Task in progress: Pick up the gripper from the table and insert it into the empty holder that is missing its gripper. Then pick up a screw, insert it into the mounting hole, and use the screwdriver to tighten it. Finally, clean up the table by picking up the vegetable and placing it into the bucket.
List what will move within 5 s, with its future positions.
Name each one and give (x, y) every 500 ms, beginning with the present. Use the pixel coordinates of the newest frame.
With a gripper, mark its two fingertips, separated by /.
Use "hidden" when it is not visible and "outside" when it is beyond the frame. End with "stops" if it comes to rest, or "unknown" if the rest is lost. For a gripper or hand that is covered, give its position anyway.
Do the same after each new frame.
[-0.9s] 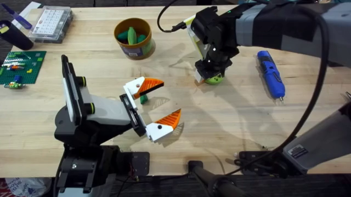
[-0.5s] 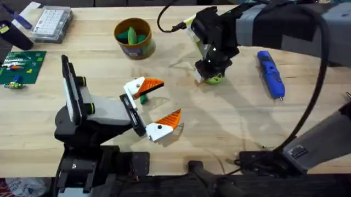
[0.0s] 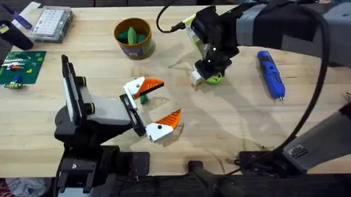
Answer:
robot's right gripper: (199, 81)/(212, 73) (199, 75)/(221, 63) (227, 64)/(259, 48) (223, 95)/(248, 80) (208, 92)/(229, 78) (209, 82)/(229, 71) (214, 78)/(219, 75) (215, 77)/(217, 76) (216, 76)/(216, 76) (221, 72)/(221, 72) (220, 60)/(220, 60)

